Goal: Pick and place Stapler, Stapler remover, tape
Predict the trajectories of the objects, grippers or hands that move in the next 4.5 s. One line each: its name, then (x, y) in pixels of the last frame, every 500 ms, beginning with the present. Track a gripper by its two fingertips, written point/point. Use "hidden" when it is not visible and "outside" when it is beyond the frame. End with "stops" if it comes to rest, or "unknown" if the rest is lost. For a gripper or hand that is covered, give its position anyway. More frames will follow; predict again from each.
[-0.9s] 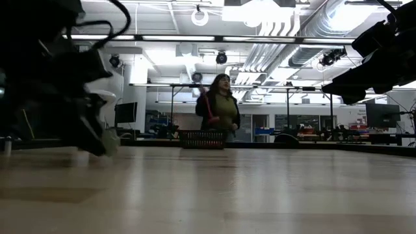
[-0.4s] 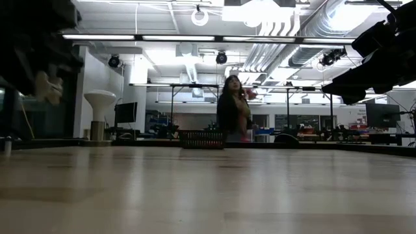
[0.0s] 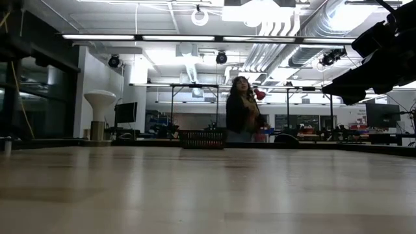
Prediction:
robot's left gripper: outside outside outside outside (75, 55)/(44, 54) (122, 31)/(110, 33) (109, 44)/(101, 46) (112, 58)/(102, 62) (115, 65)/(108, 71) (115, 68)/(108, 75)

